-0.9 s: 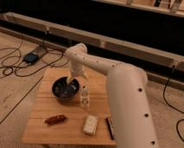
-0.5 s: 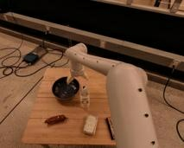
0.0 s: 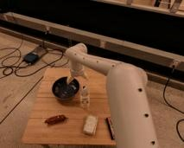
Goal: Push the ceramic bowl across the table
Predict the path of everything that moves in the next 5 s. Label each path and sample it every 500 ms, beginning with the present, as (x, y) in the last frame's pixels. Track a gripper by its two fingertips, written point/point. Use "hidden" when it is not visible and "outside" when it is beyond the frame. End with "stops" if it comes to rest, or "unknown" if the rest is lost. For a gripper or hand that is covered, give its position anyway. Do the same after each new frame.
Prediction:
black ceramic bowl: (66, 89) (66, 89) (66, 89) (66, 89) (66, 89) (66, 89) (66, 89) (67, 88) (72, 86) (79, 83) (88, 83)
robot's right gripper: (85, 83)/(69, 86) (85, 83)/(69, 86) (85, 83)/(69, 86) (85, 83)/(69, 86) (85, 83)/(69, 86) (87, 86)/(71, 90) (90, 87)/(74, 90) (95, 86)/(80, 90) (101, 86)/(85, 90) (104, 86)/(89, 90) (107, 84)/(92, 88)

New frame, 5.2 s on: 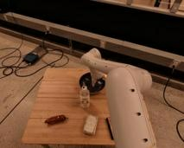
black ceramic bowl: (92, 83) (92, 83) (92, 83) (92, 83) (92, 83) (93, 84) (93, 84) (96, 87) (99, 90) (101, 91) (101, 91)
robot's right gripper: (108, 84)/(93, 88) (110, 83)/(94, 87) (109, 82)/(93, 86) (108, 83)/(93, 86) (101, 82)/(85, 86) (99, 87)/(83, 91) (103, 89)/(88, 92) (107, 90)/(91, 94) (109, 94)/(92, 97) (112, 96)/(94, 98) (105, 93)/(88, 93)

